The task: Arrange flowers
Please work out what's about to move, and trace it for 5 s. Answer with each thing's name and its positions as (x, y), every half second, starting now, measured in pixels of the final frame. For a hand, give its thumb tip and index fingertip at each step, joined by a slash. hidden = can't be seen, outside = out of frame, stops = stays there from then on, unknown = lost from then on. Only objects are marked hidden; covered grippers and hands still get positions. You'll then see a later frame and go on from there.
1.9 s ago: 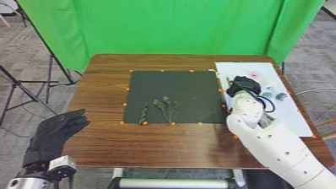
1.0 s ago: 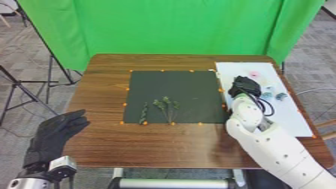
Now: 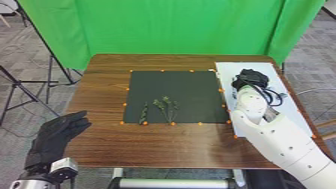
dark green forked stem: (239, 89) (239, 89) (237, 89) (236, 88) (236, 88) (236, 88) (236, 88) (236, 88) (234, 88) (232, 88) (228, 87)
left hand: (70, 118)/(86, 112) (71, 117)/(87, 111) (71, 115)/(87, 109) (72, 114)/(88, 108) (71, 116)/(87, 110) (71, 118)/(87, 112) (72, 115)/(88, 109) (73, 114)/(89, 108) (73, 113)/(90, 106) (74, 113)/(90, 106) (73, 115)/(89, 109)
right hand: (234, 87)/(239, 82) (234, 88)/(239, 84) (231, 92)/(236, 88) (230, 92)/(235, 89) (228, 88)/(234, 84) (226, 81)/(233, 78) (231, 89)/(236, 85) (227, 92)/(233, 88) (226, 92)/(231, 89) (225, 93)/(230, 89) (221, 91)/(226, 88)

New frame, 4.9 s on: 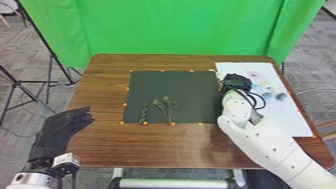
dark green forked stem: (228, 89) (225, 82) (214, 98) (207, 103) (200, 108) (198, 109) (197, 108) stops
left hand: (74, 114)/(89, 108) (71, 117)/(87, 111) (67, 120)/(82, 114) (68, 119)/(83, 113) (68, 118)/(83, 112) (68, 119)/(83, 113) (67, 120)/(83, 114) stops
right hand: (222, 93)/(226, 90) (219, 82)/(223, 79) (212, 97)/(216, 94) (205, 106)/(208, 102) (197, 114)/(200, 111) (196, 116)/(199, 113) (199, 116)/(201, 112) (201, 117)/(203, 112) (206, 116)/(207, 111) (223, 110)/(222, 105) (240, 104)/(236, 99)

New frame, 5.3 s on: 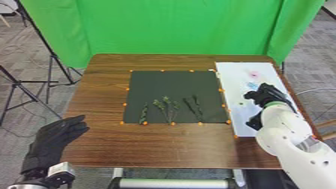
white flower: (241, 103) (241, 103) (241, 103) (241, 101) (242, 91) (206, 91) (149, 109) (132, 113) (133, 116) (133, 119) (134, 121)
left hand: (69, 122)/(85, 116) (69, 121)/(85, 115) (69, 121)/(85, 115) (69, 120)/(85, 114) (69, 121)/(85, 115) (67, 120)/(82, 114) (65, 118)/(81, 113) (67, 115)/(82, 109) (68, 113)/(84, 107) (70, 111)/(85, 105) (70, 110)/(86, 103)
right hand: (250, 100)/(245, 96) (247, 103)/(242, 99) (244, 105)/(240, 101) (242, 105)/(238, 101) (245, 96)/(241, 92) (211, 96)/(207, 92) (154, 112)/(151, 108) (135, 115)/(131, 111) (135, 115)/(131, 112) (135, 115)/(132, 112) (133, 119)/(128, 117)

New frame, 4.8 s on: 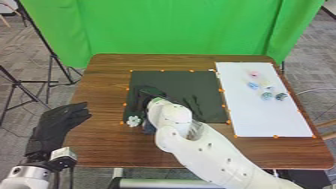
white flower: (134, 121) hidden hidden hidden (134, 114) stops
left hand: (70, 110)/(86, 103) (70, 110)/(86, 103) (69, 110)/(85, 104) (64, 113)/(79, 106) (60, 115)/(74, 109) (62, 116)/(77, 110) (66, 116)/(81, 110) (69, 116)/(84, 110) stops
right hand: (135, 115)/(132, 112) (129, 124)/(122, 123) (126, 129)/(117, 129) (135, 120)/(128, 118) (144, 111)/(138, 106) (187, 104)/(181, 99) (237, 97)/(232, 93) (267, 95)/(261, 92) (266, 98)/(261, 95) stops

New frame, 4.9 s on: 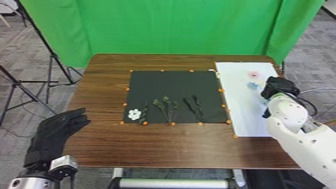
left hand: (69, 115)/(85, 109) (69, 115)/(85, 110) (70, 117)/(86, 110) (71, 117)/(87, 111) (71, 117)/(87, 111) (68, 117)/(84, 110) (56, 115)/(72, 109) (41, 117)/(57, 112) (51, 114)/(67, 108) (63, 108)/(79, 103) (66, 103)/(82, 98)
right hand: (267, 98)/(262, 95) (267, 96)/(263, 92) (266, 99)/(261, 96) (264, 102)/(259, 98) (264, 105)/(259, 101) (262, 104)/(257, 100) (249, 97)/(245, 94) (212, 94)/(208, 91) (178, 93)/(174, 89) (158, 93)/(154, 90) (151, 96)/(147, 93)

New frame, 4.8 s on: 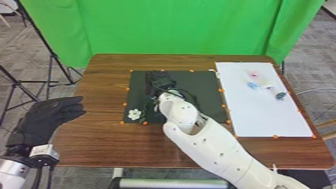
left hand: (66, 103)/(82, 98) (66, 103)/(82, 97) (66, 102)/(83, 97) (67, 101)/(83, 96) (64, 104)/(80, 99) (52, 114)/(68, 109) (43, 120)/(59, 114) (43, 121)/(58, 115) (48, 122)/(64, 116) (58, 122)/(73, 117) (61, 121)/(77, 115)
right hand: (152, 96)/(148, 92) (150, 96)/(145, 93) (148, 97)/(143, 93) (148, 97)/(141, 93) (147, 98)/(140, 95) (165, 91)/(157, 88) (218, 95)/(211, 93) (267, 103)/(260, 100) (282, 96)/(276, 93) (286, 90)/(279, 87) (284, 92)/(278, 89)

